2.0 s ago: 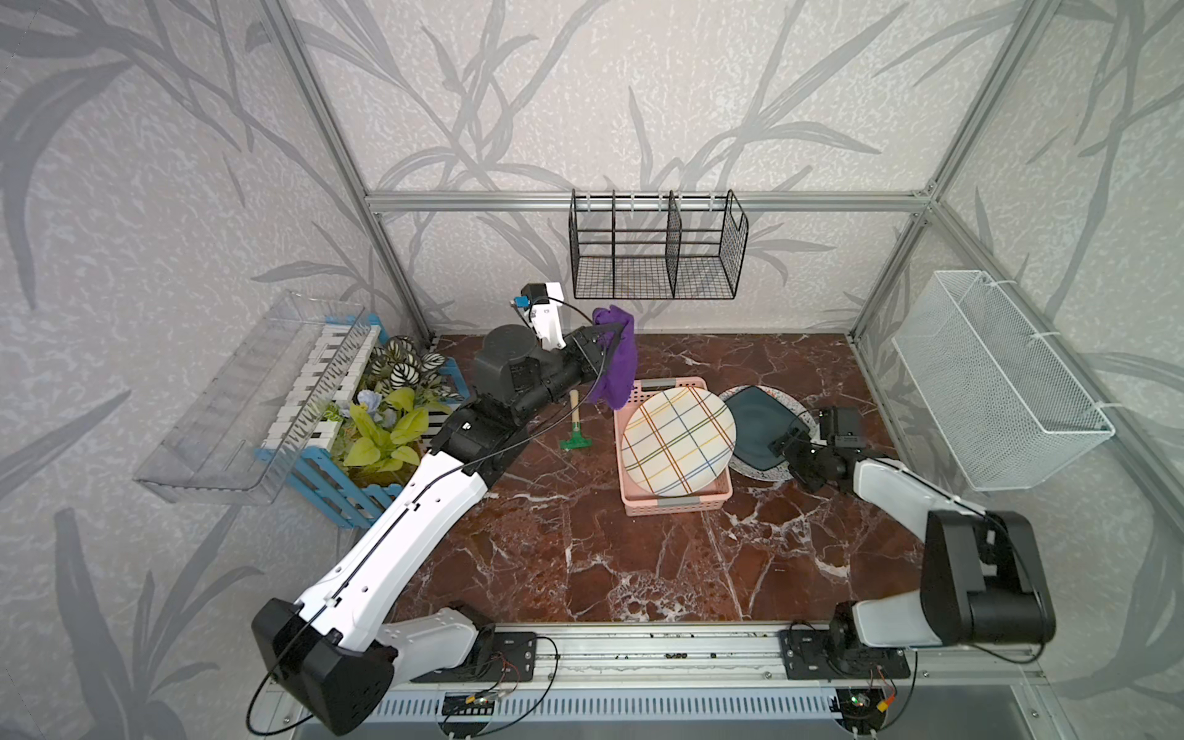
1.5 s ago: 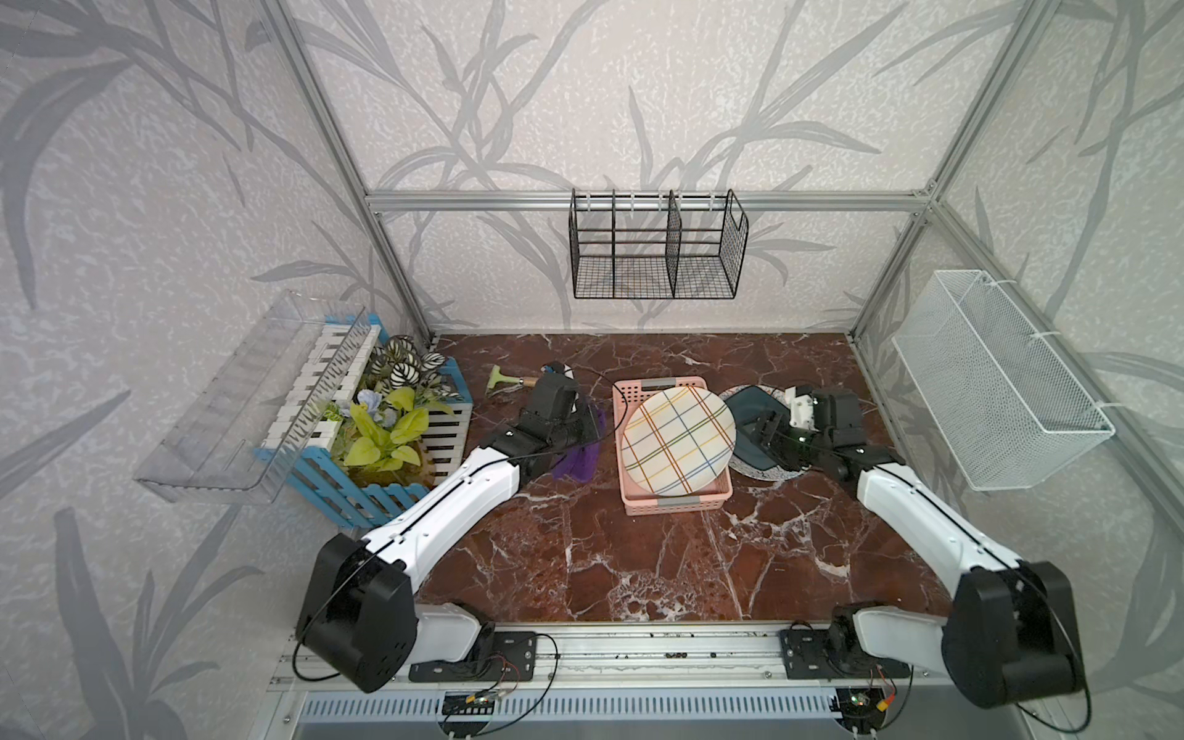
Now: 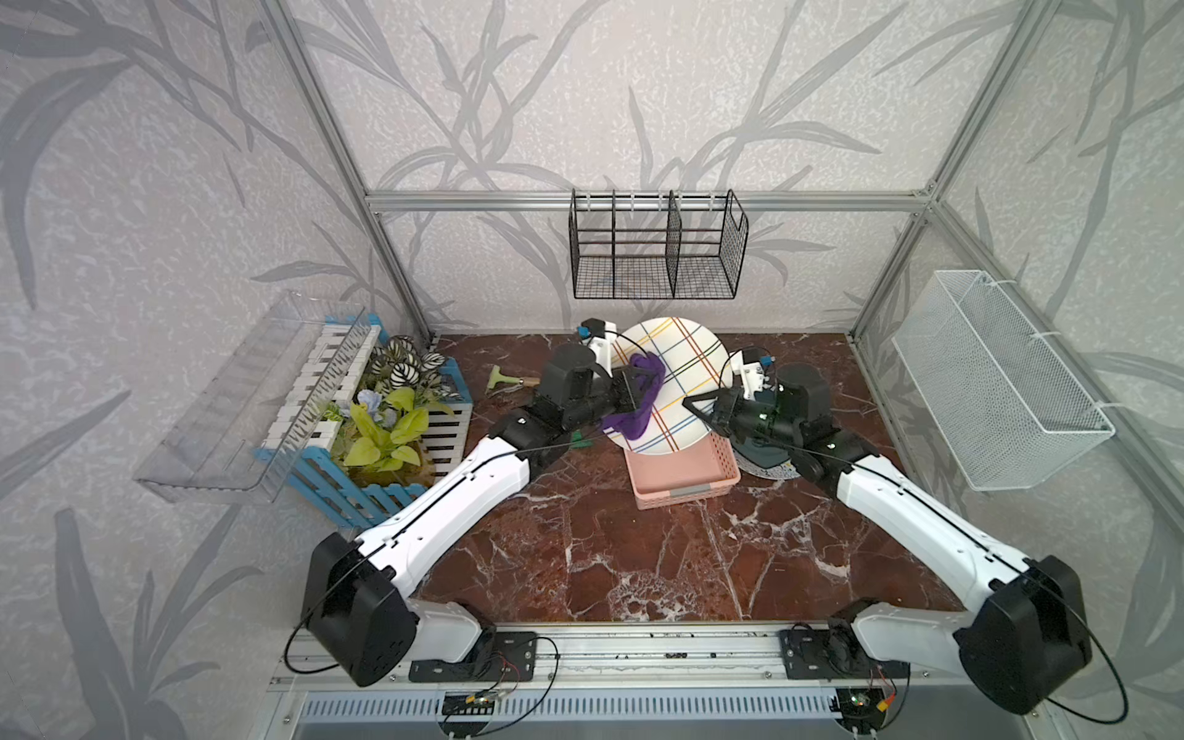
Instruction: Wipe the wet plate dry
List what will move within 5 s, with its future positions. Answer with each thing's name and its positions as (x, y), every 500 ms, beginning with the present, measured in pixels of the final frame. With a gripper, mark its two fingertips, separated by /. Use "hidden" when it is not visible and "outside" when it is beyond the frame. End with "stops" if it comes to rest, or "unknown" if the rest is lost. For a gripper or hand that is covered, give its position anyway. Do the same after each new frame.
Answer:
white plaid plate: (668, 385) (666, 380) (664, 375) (662, 370) (658, 362) (651, 352) (656, 297) (679, 262) (711, 216) (659, 200) (625, 185)
purple cloth: (635, 396) (651, 369) (668, 342) (684, 314) (676, 298) (656, 291) (622, 268) (633, 275) (629, 259) hidden hidden
left gripper: (640, 383)/(642, 392) (659, 361)/(661, 370) (677, 339)/(680, 348) (696, 316)/(699, 326) (685, 301)/(689, 310) (663, 290)/(666, 300) (625, 263)/(630, 272) (638, 265)/(642, 274) (617, 231)/(624, 239) (608, 246)/(617, 252) (600, 241)/(609, 246)
right gripper: (683, 400)/(686, 405) (680, 392)/(684, 398) (678, 385)/(681, 390) (675, 377)/(679, 383) (676, 377)/(679, 383) (671, 367)/(675, 372) (672, 318)/(676, 323) (696, 284)/(699, 290) (733, 258)/(737, 265) (689, 254)/(694, 260) (657, 242)/(663, 248)

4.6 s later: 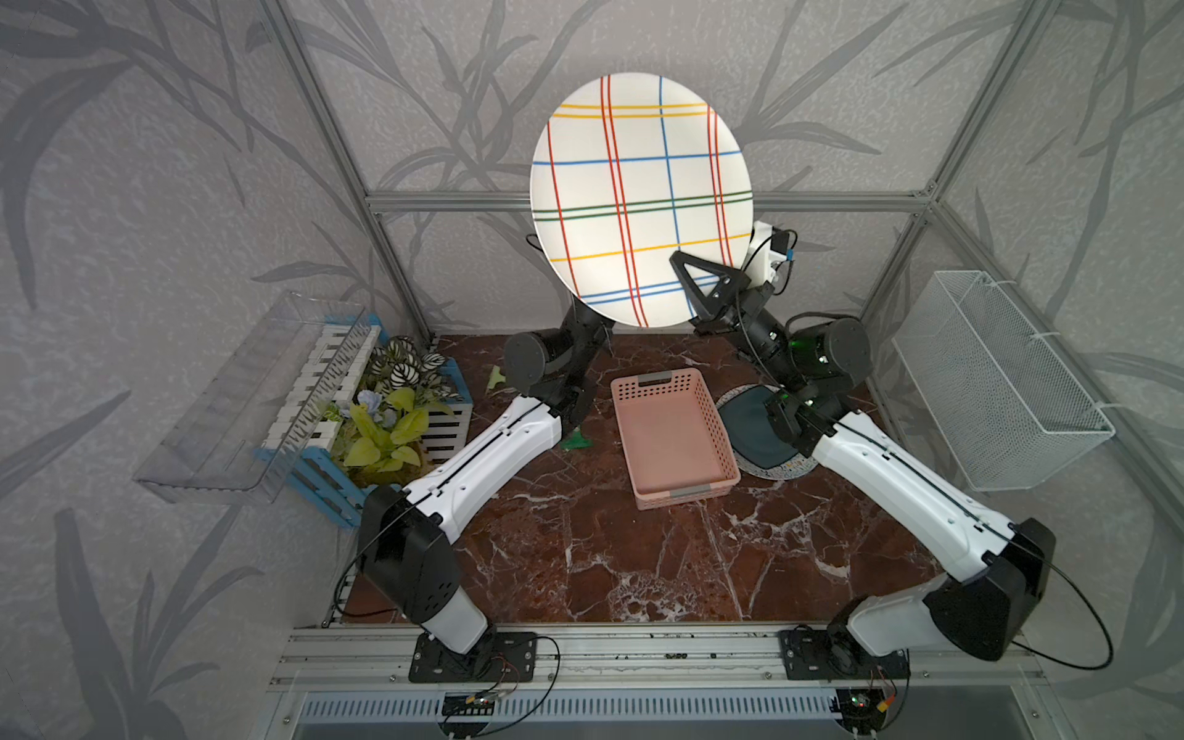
white plaid plate: (642, 200) (621, 181) (600, 163) (666, 166) (606, 259) (564, 309) (575, 328) (581, 349) (587, 349) (714, 276) (681, 227)
purple cloth: hidden hidden (620, 242) (577, 287) (591, 305) (545, 300) (528, 310) (579, 314) (556, 310) (583, 331) (622, 294)
left gripper: (609, 253)/(618, 259) (598, 237)/(607, 243) (587, 221)/(596, 227) (559, 255)/(564, 263) (590, 292)/(594, 301) (551, 295)/(555, 305) (531, 303)/(535, 312) (579, 305)/(583, 314) (558, 299)/(562, 309) (562, 307)/(568, 314) (602, 269)/(608, 276)
right gripper: (673, 255)/(679, 261) (653, 239)/(659, 245) (633, 223)/(639, 228) (681, 213)/(686, 218) (628, 290)/(631, 298) (587, 332)/(590, 338) (597, 349)/(600, 354) (603, 363)/(606, 369) (611, 365)/(614, 370) (729, 309)/(733, 314) (701, 271)/(706, 277)

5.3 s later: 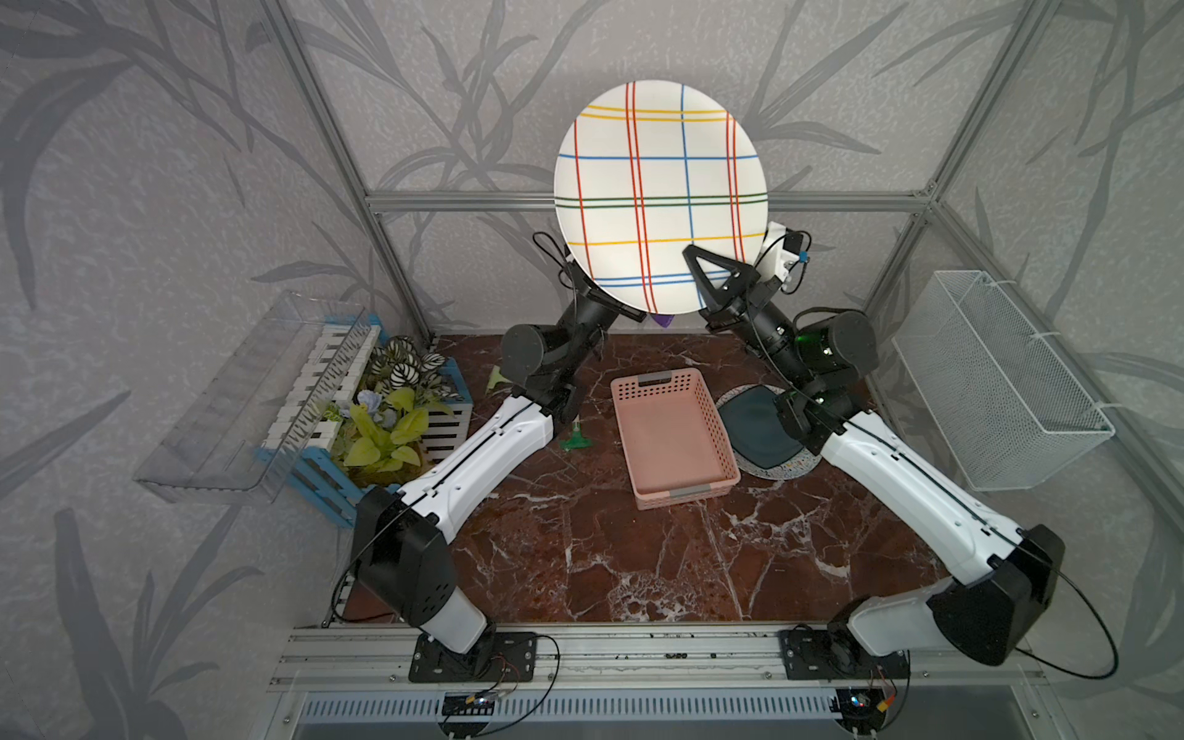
white plaid plate: (660, 198) (651, 185) (696, 231) (651, 274) (628, 285) (589, 334) (596, 340) (679, 283) (679, 271) (789, 330) (783, 416)
purple cloth: (646, 272) hidden (585, 270) (646, 329) (572, 305) (591, 300) (616, 312) (562, 320) hidden (576, 348) (577, 462)
left gripper: (625, 246)/(633, 253) (585, 220)/(594, 226) (583, 246)/(588, 253) (655, 316)/(659, 326) (575, 293)/(580, 302) (594, 293)/(598, 302) (621, 307)/(624, 317) (559, 294)/(565, 301) (586, 288)/(593, 296) (566, 324)/(569, 331) (586, 436)/(577, 442)
right gripper: (684, 248)/(690, 255) (679, 246)/(684, 253) (709, 268)/(714, 274) (673, 303)/(677, 311) (646, 313)/(649, 319) (609, 350)/(613, 355) (615, 356)/(618, 361) (699, 315)/(703, 320) (700, 308)/(704, 315) (791, 355)/(795, 362) (786, 431)/(790, 436)

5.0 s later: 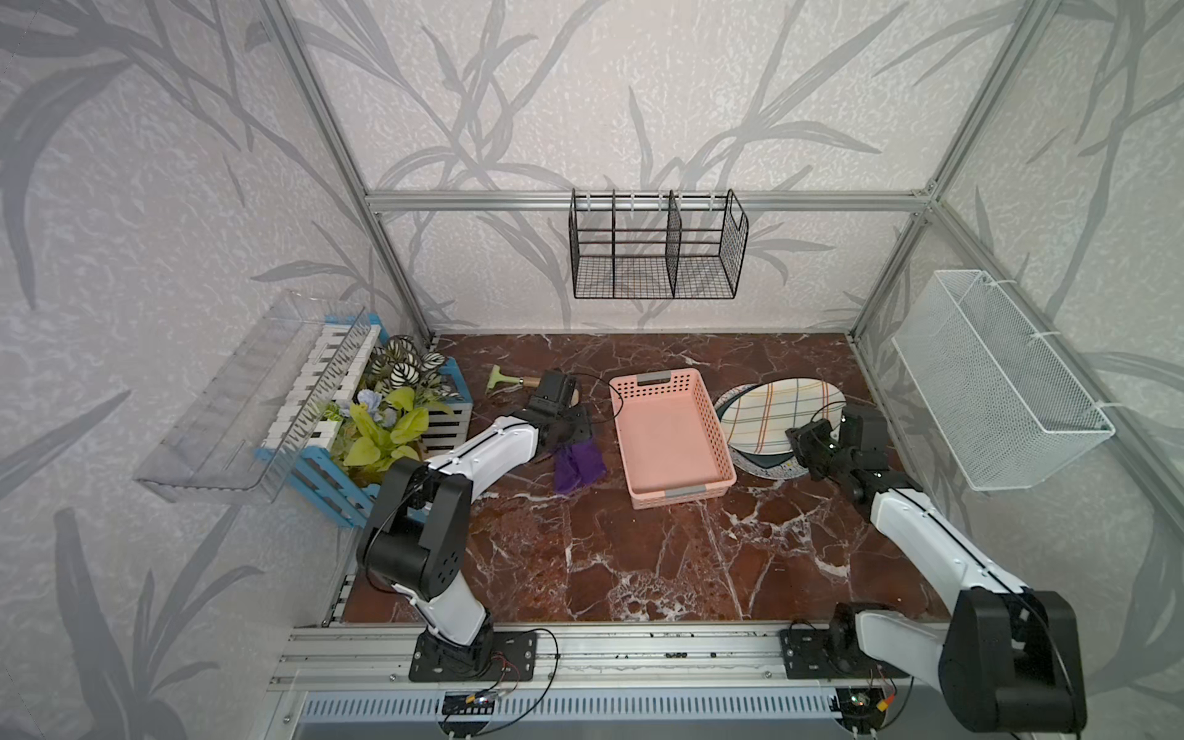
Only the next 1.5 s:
left gripper: (586, 437)/(577, 442) (599, 385)/(601, 405) (557, 432)/(564, 451) (531, 461)/(542, 479)
right gripper: (786, 431)/(790, 437) (773, 427)/(777, 437) (793, 435)/(798, 453) (805, 440)/(810, 462)

